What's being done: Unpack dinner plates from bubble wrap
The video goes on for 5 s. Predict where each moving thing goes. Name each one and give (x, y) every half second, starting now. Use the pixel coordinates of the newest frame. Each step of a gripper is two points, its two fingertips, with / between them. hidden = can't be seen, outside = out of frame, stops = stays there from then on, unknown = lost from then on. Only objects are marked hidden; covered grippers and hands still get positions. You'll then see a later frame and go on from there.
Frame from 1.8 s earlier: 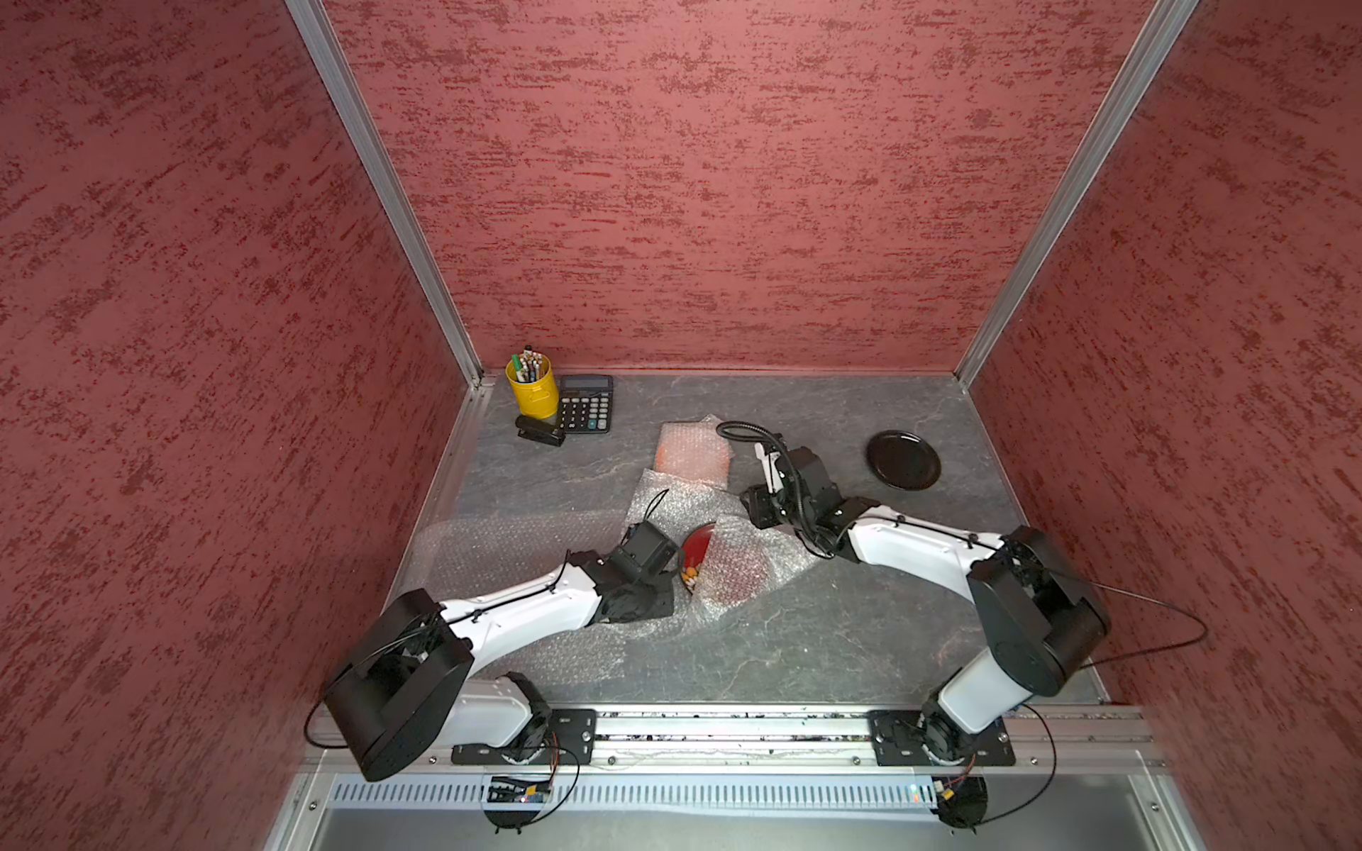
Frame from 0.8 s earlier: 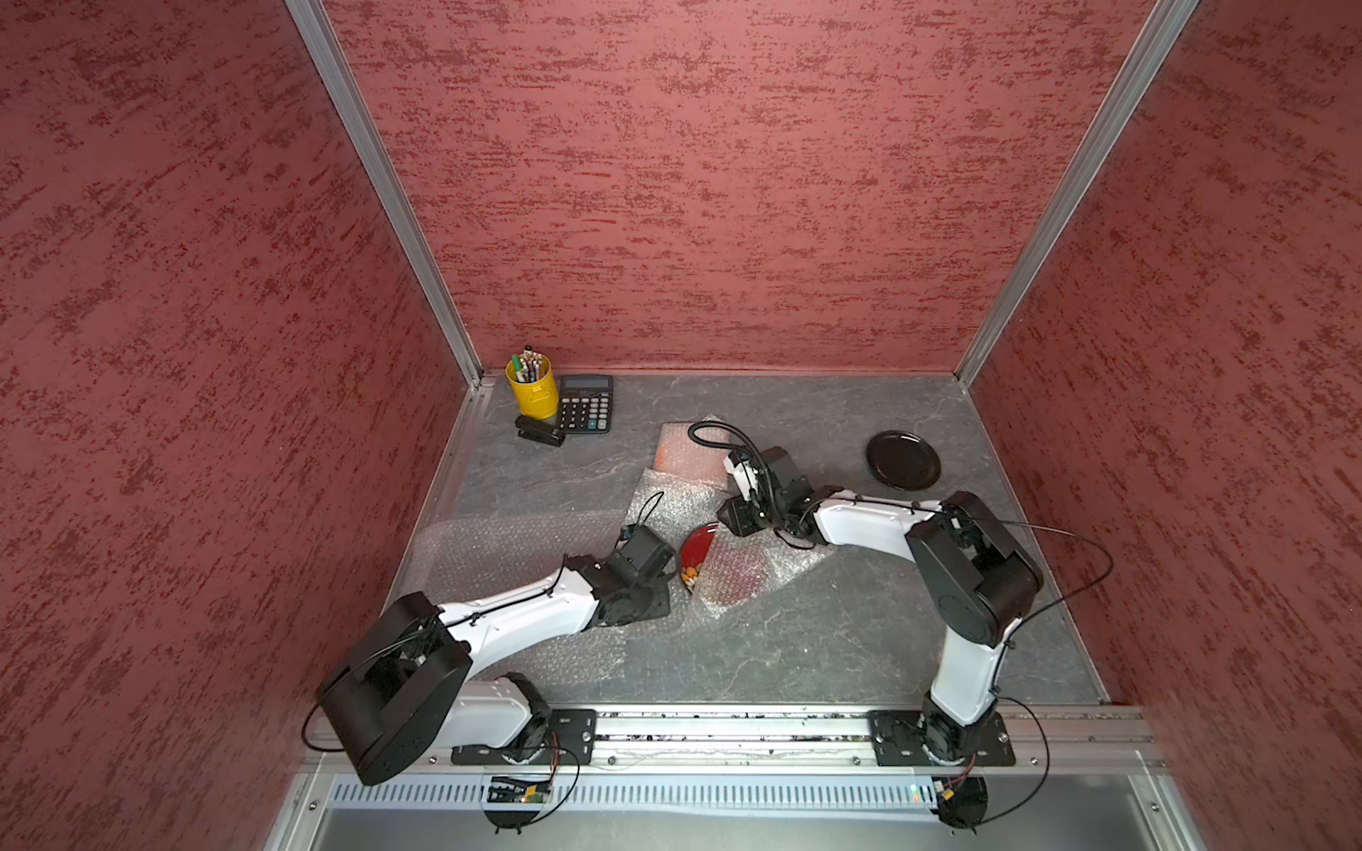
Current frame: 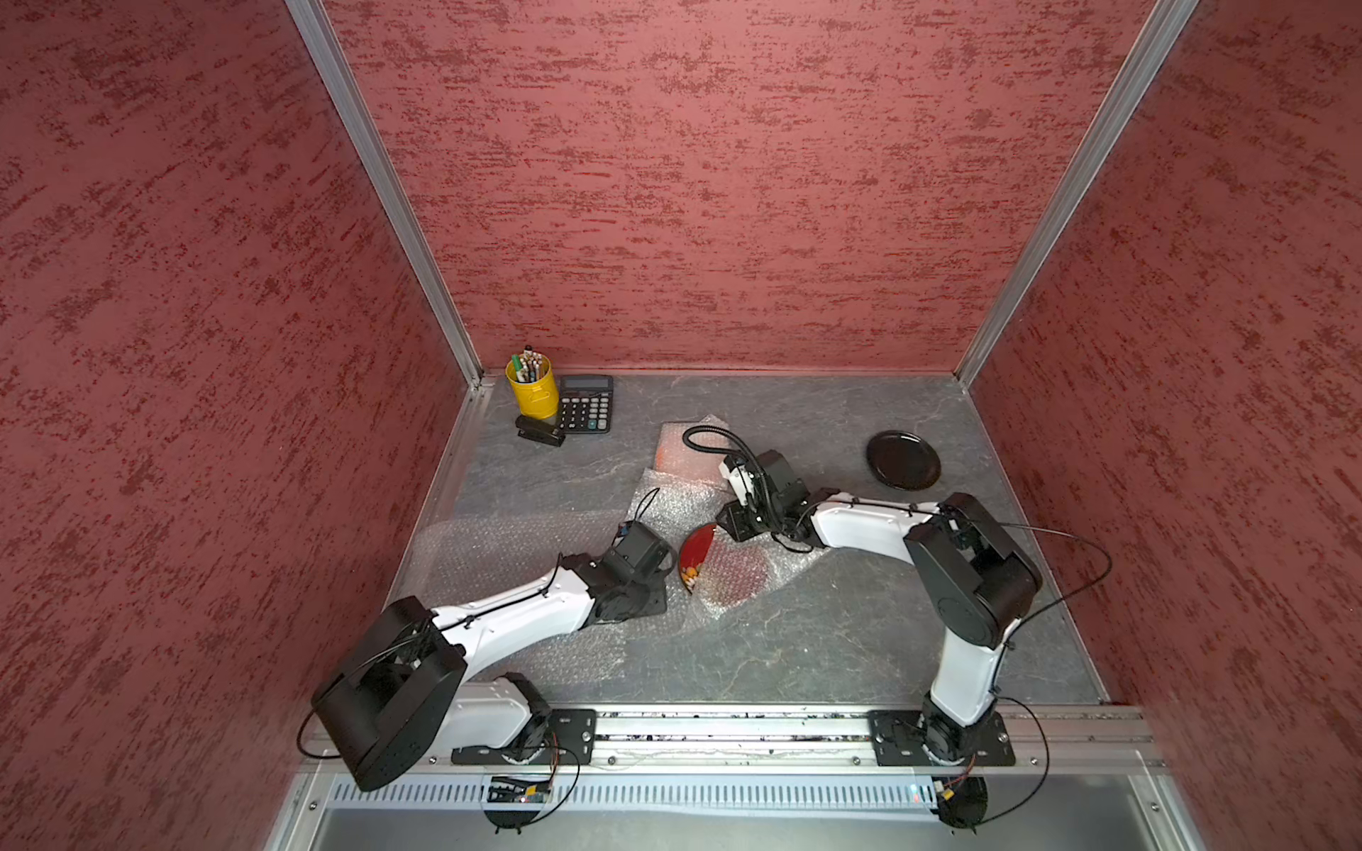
robot's left gripper: (641, 599)/(661, 596) (650, 553)/(668, 548) (669, 519)/(682, 515) (667, 527)/(679, 523) (666, 526)/(678, 523) (666, 527)/(678, 523) (666, 527)/(678, 523) (662, 532)/(674, 528) (650, 534)/(669, 529) (652, 534)/(672, 530) (653, 566)/(671, 563)
robot's right gripper: (718, 521)/(729, 516) (727, 518)/(727, 518) (734, 516)/(734, 516) (759, 560)/(759, 560) (776, 597)/(776, 597) (796, 588)/(809, 588) (809, 574)/(826, 575) (794, 597)/(811, 597) (798, 579)/(816, 579) (786, 546)/(801, 547) (767, 550)/(778, 551)

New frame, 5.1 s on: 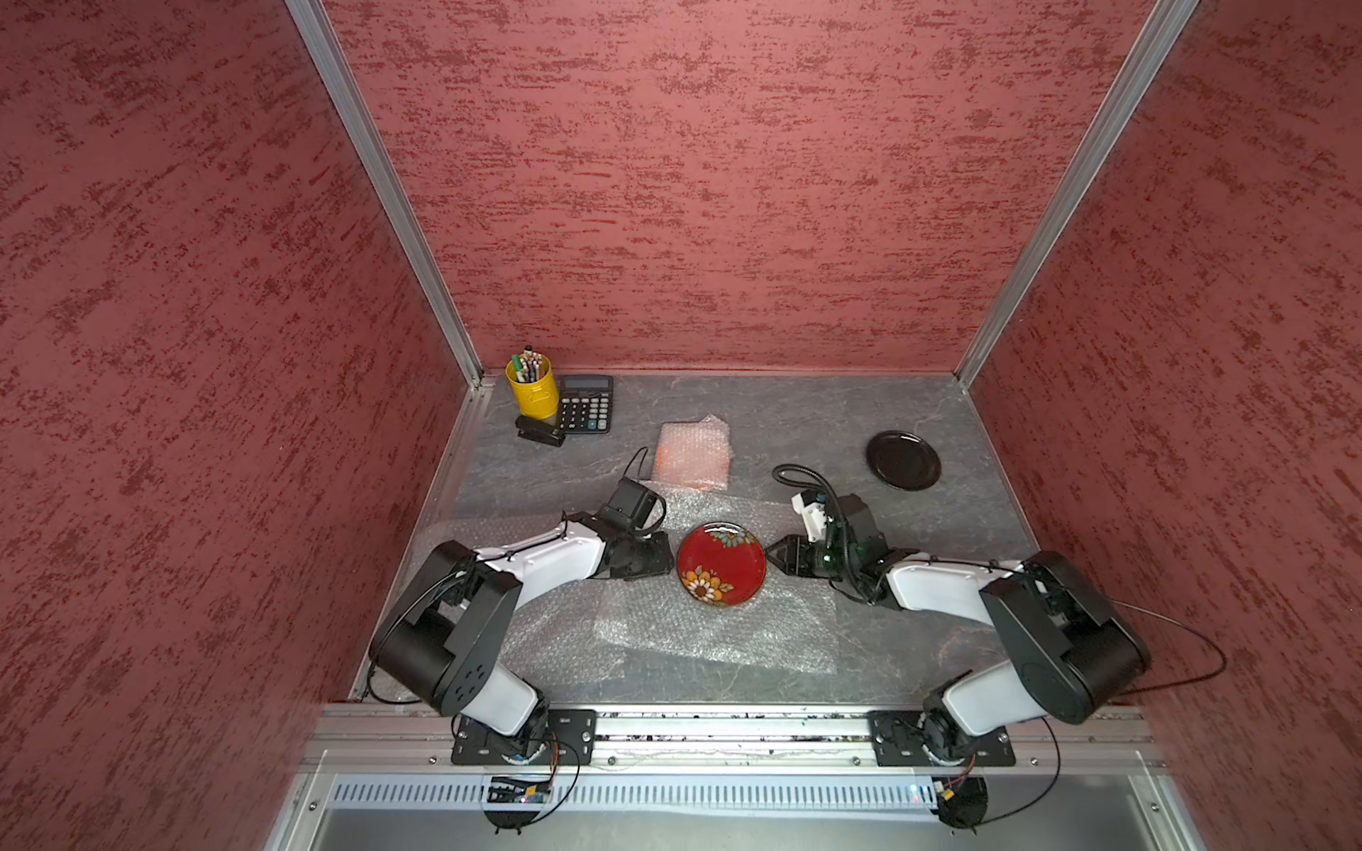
red floral plate: (721, 564) (721, 564) (720, 565) (728, 558) (767, 499) (817, 455) (877, 438) (905, 445) (906, 451) stops
robot's right gripper: (765, 553)/(776, 554) (761, 555)/(769, 556) (759, 554)/(760, 554) (766, 546)/(766, 546) (807, 498)/(807, 498) (858, 459)/(858, 460) (915, 455)/(915, 456) (949, 468)/(949, 469) (951, 472)/(952, 472) (942, 479)/(942, 480) (939, 469)/(943, 483)

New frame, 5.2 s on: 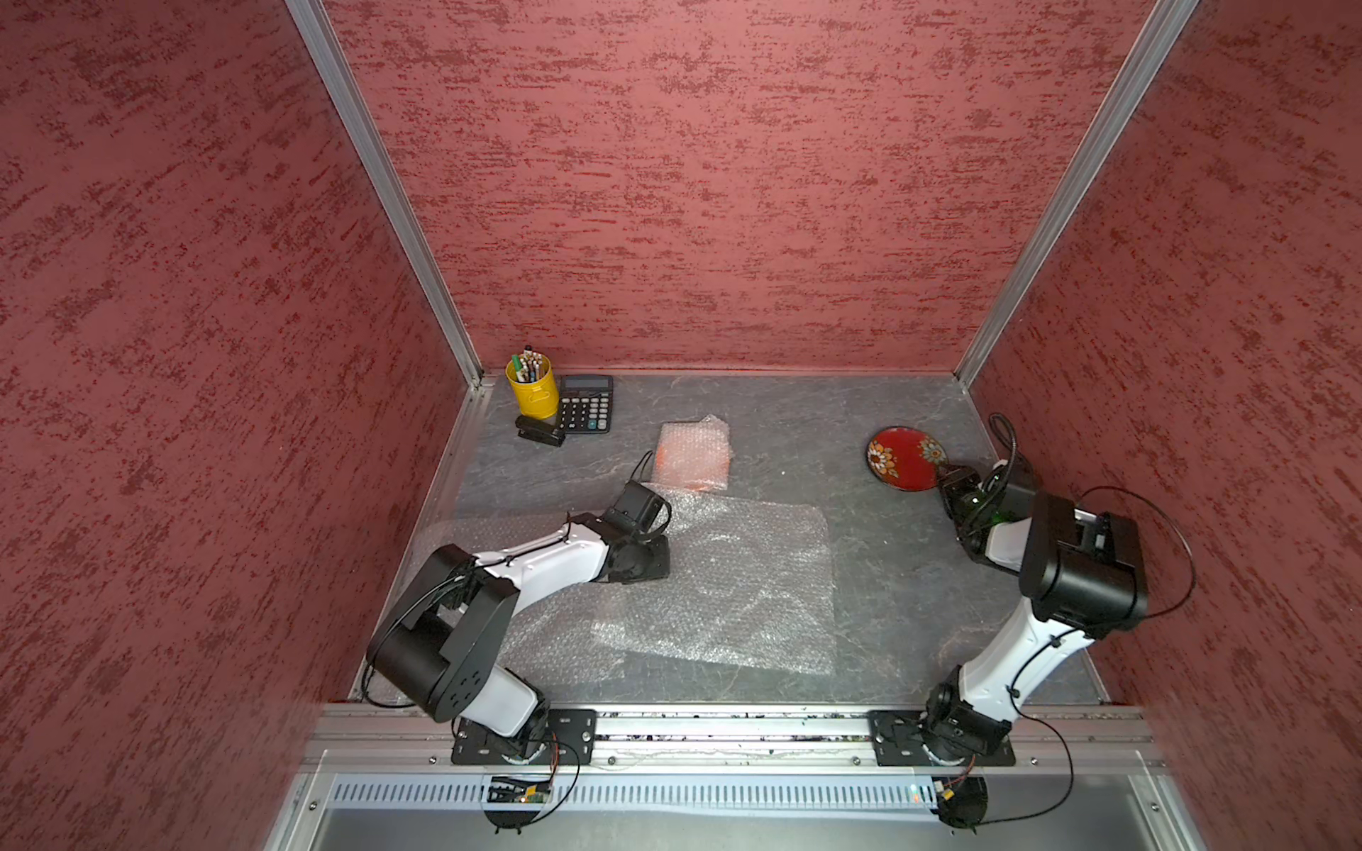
clear bubble wrap sheet: (721, 579) (721, 579) (721, 579) (722, 579) (716, 576) (650, 545) (589, 540) (544, 546) (540, 560) (538, 564) (530, 566)
robot's left gripper: (650, 570)/(668, 567) (632, 523)/(652, 518) (616, 508)/(637, 502) (626, 512)/(642, 508) (635, 505)/(635, 505) (590, 461)/(590, 461) (500, 448)/(500, 448) (452, 476)/(452, 476) (405, 492)/(458, 476) (457, 482)/(514, 461) (558, 507)/(606, 492)
robot's right gripper: (941, 465)/(946, 480) (944, 462)/(952, 477) (927, 469)/(938, 483) (922, 467)/(934, 480) (921, 468)/(933, 481) (921, 469)/(933, 483) (920, 470)/(933, 484) (910, 470)/(923, 483) (858, 458)/(871, 468) (761, 460)/(774, 465) (725, 457)/(739, 462)

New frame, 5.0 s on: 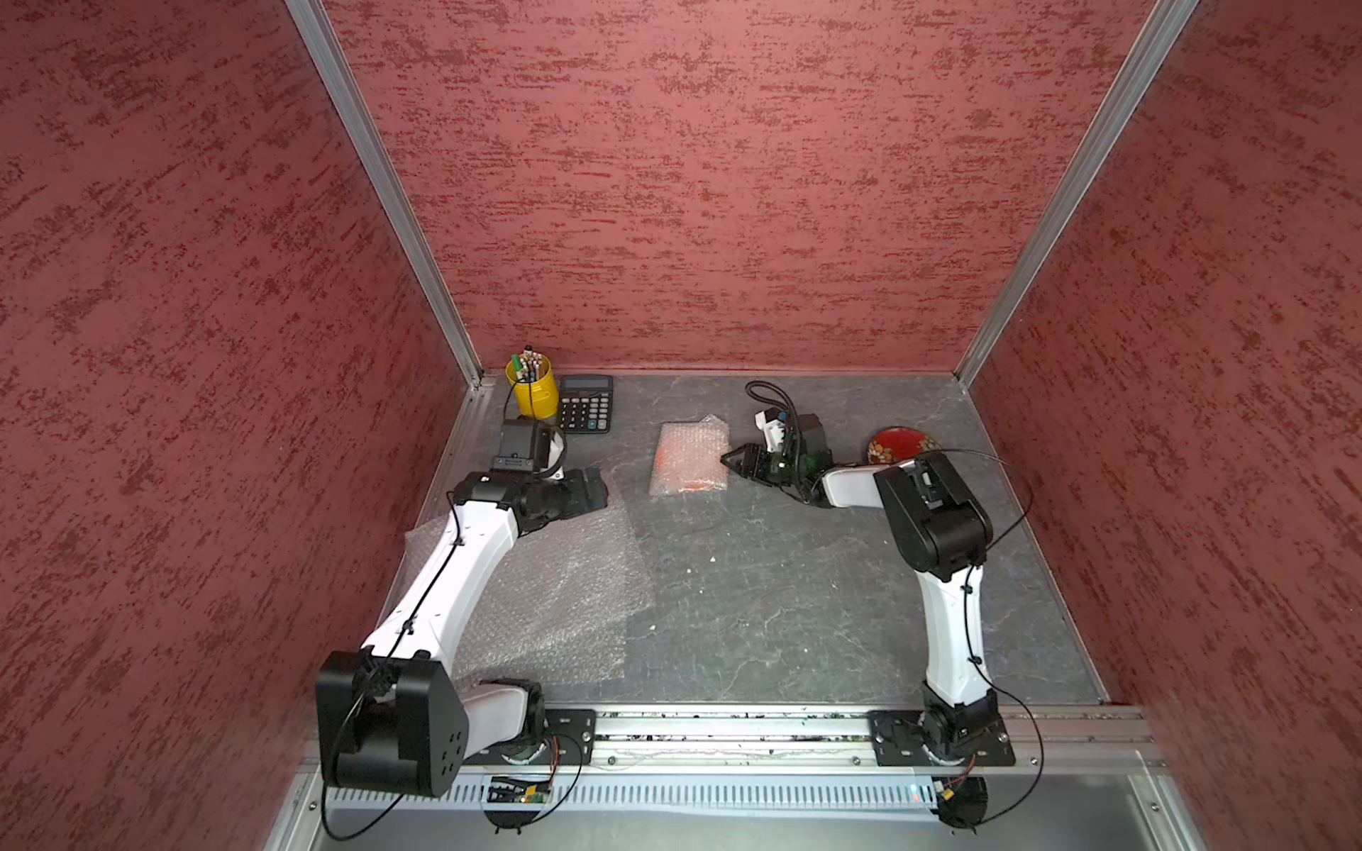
orange plate: (692, 455) (692, 459) (694, 466) (714, 499) (725, 523) (724, 531) stops
clear bubble wrap sheet: (692, 455) (692, 459) (694, 466) (714, 498) (725, 521) (724, 528) stops
robot's left gripper: (558, 507)/(606, 492) (577, 519)/(621, 503) (592, 524)/(631, 509) (618, 533)/(656, 523) (673, 540)/(705, 534) (696, 558)/(726, 554) (688, 552)/(722, 556) (721, 521)/(747, 534) (726, 530)/(745, 542) (727, 531)/(740, 540) (731, 532)/(732, 533)
robot's right gripper: (725, 457)/(739, 462) (718, 449)/(727, 454) (727, 465)/(730, 467) (750, 494)/(753, 495) (757, 517)/(760, 518) (746, 521)/(750, 521) (753, 512)/(766, 512) (774, 522)/(789, 523) (777, 522)/(791, 523) (774, 521)/(789, 523) (763, 534)/(776, 537)

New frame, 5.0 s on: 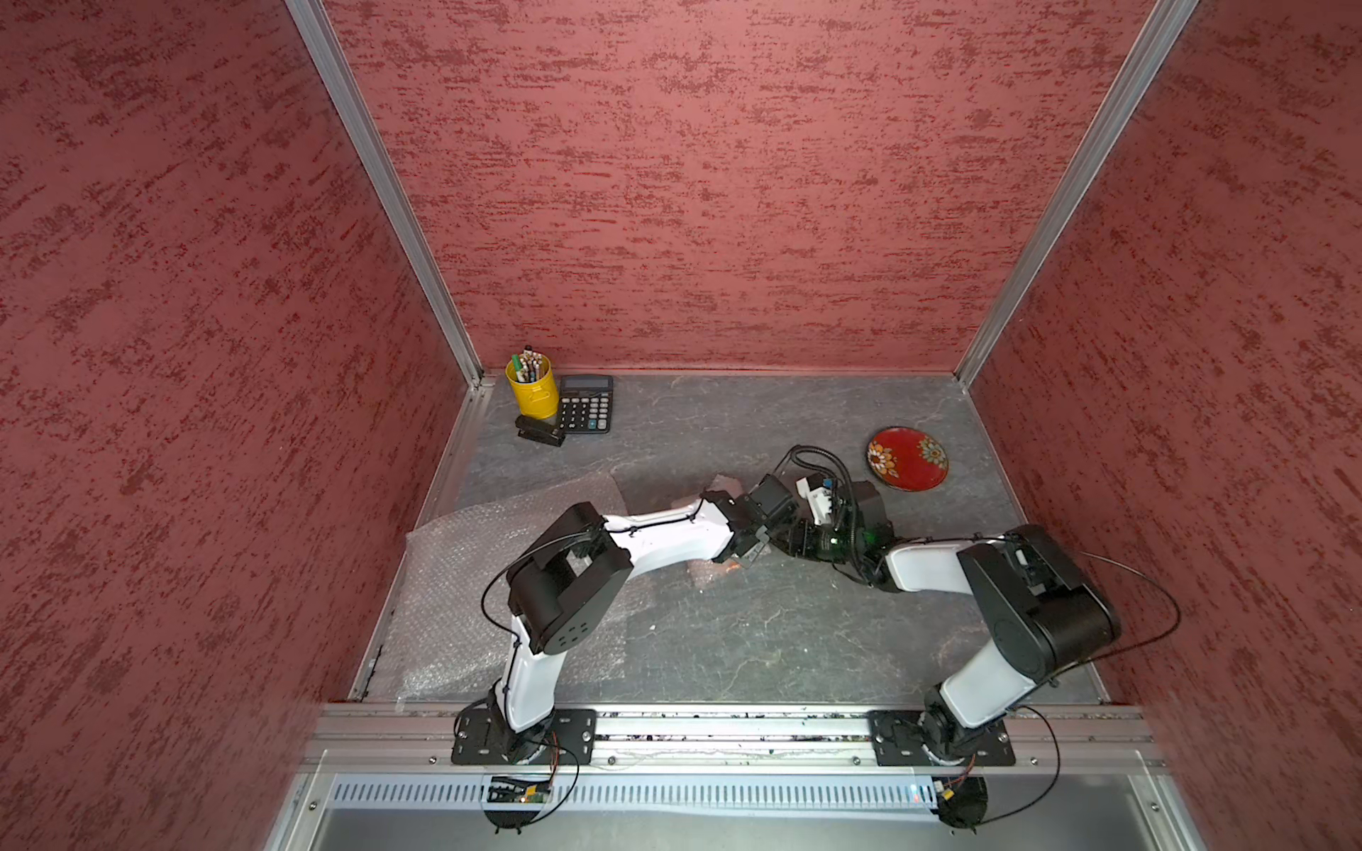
robot's left gripper: (731, 532)/(732, 533) (732, 537)/(732, 537) (732, 535)/(732, 535) (733, 530)/(733, 530) (727, 529)/(727, 529) (716, 528)/(716, 528) (702, 533)/(714, 535) (654, 511)/(679, 512) (613, 512)/(637, 511) (635, 527)/(647, 525) (650, 534)/(654, 533)
robot's right gripper: (763, 534)/(776, 537) (754, 541)/(765, 544) (753, 544)/(760, 547) (755, 543)/(760, 545) (755, 534)/(766, 539) (751, 502)/(762, 504) (714, 502)/(724, 502) (681, 512)/(689, 510) (650, 536)/(660, 531) stops

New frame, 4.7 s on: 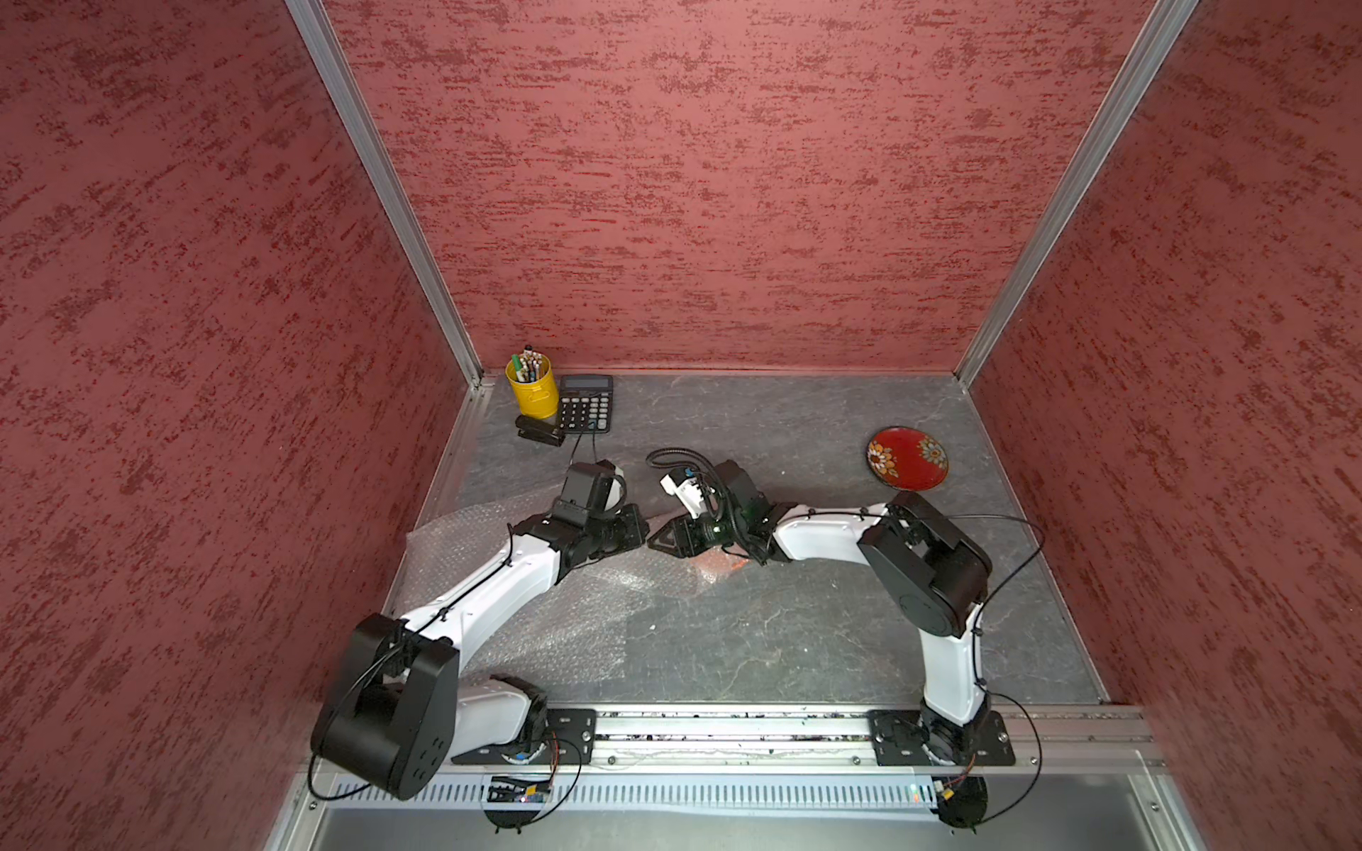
robot's right gripper: (649, 544)/(659, 539) (657, 526)/(670, 521) (681, 525)/(696, 518) (683, 541)/(697, 534) (690, 537)/(693, 535) (705, 517)/(705, 517) (748, 489)/(748, 489) (783, 482)/(784, 482) (807, 474)/(821, 478) (829, 456)/(854, 463) (789, 478)/(810, 476)

